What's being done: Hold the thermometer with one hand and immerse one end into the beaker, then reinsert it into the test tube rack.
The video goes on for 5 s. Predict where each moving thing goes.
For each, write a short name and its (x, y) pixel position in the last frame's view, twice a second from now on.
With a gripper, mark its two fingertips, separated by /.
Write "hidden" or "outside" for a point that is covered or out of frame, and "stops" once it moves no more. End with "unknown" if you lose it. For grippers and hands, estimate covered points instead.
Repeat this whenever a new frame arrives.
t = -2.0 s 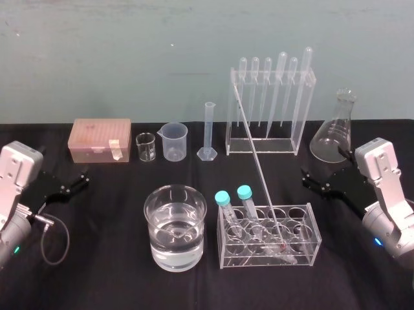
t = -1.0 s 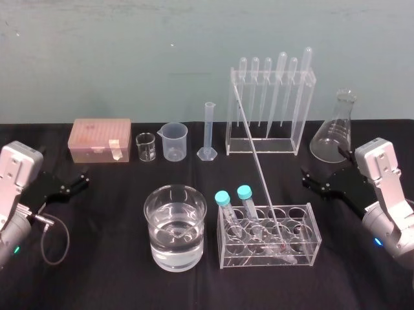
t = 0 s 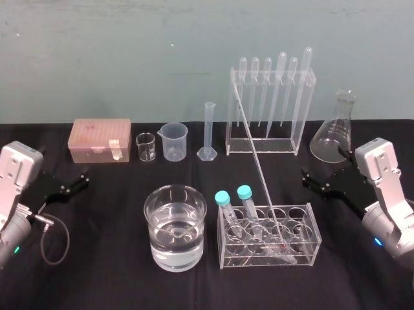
glass thermometer: (259, 167) (259, 167) (259, 167) (259, 167) (259, 167) (259, 167) (259, 167) (258, 167) (262, 145) (254, 119) (230, 87)
robot's right gripper: (297, 165)/(332, 147) (301, 149)/(336, 131) (287, 139)/(313, 124) (237, 136)/(263, 121) (216, 133)/(244, 116) (216, 132)/(244, 115) (221, 128)/(238, 118) (230, 125)/(234, 122) (234, 118)/(236, 117) (263, 71)/(266, 70) outside

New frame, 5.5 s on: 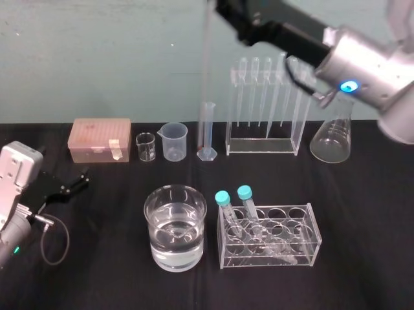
glass thermometer: (205, 56) (187, 104) (168, 152) (162, 173) (162, 174) (163, 174) (162, 174) (164, 176) stops
robot's right gripper: outside (131, 66)/(133, 64) (133, 123)/(135, 121) (137, 144)/(138, 141) (139, 138)/(140, 136) (138, 137)/(140, 134) (138, 138)/(139, 136) (139, 139)/(140, 137) stops

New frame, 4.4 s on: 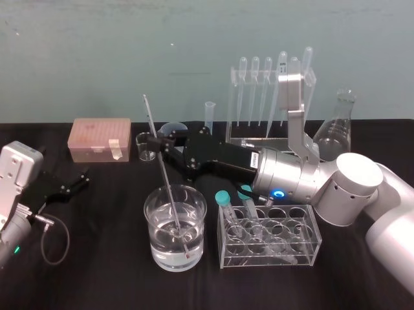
glass thermometer: (166, 176) (165, 177) (164, 178) (164, 179) (165, 180) (165, 180) (165, 177) (188, 145) (243, 79) (290, 65) (289, 123)
robot's right gripper: (141, 141)/(142, 138) (140, 142)/(142, 139) (140, 142)/(141, 140) (140, 144)/(141, 142) (140, 145)/(142, 142) (140, 145)/(141, 142) (140, 145)/(141, 142) (146, 104)/(148, 102) outside (286, 19)/(288, 17) (279, 83)/(281, 81)

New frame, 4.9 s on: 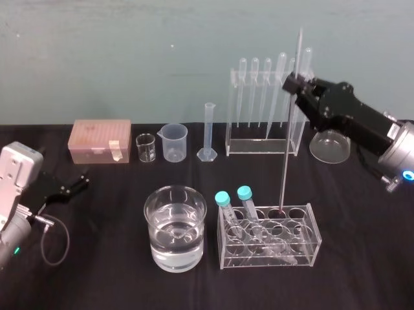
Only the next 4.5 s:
glass thermometer: (290, 121) (283, 132) (277, 146) (272, 159) (268, 163) (264, 165) stops
robot's right gripper: (281, 76)/(282, 75) (272, 94)/(274, 92) (262, 114)/(264, 113) (258, 122)/(260, 121) (257, 121)/(260, 119) (249, 125)/(262, 113) (244, 130)/(268, 109) (321, 88)/(356, 78) (314, 173)/(348, 164) (315, 171)/(348, 162)

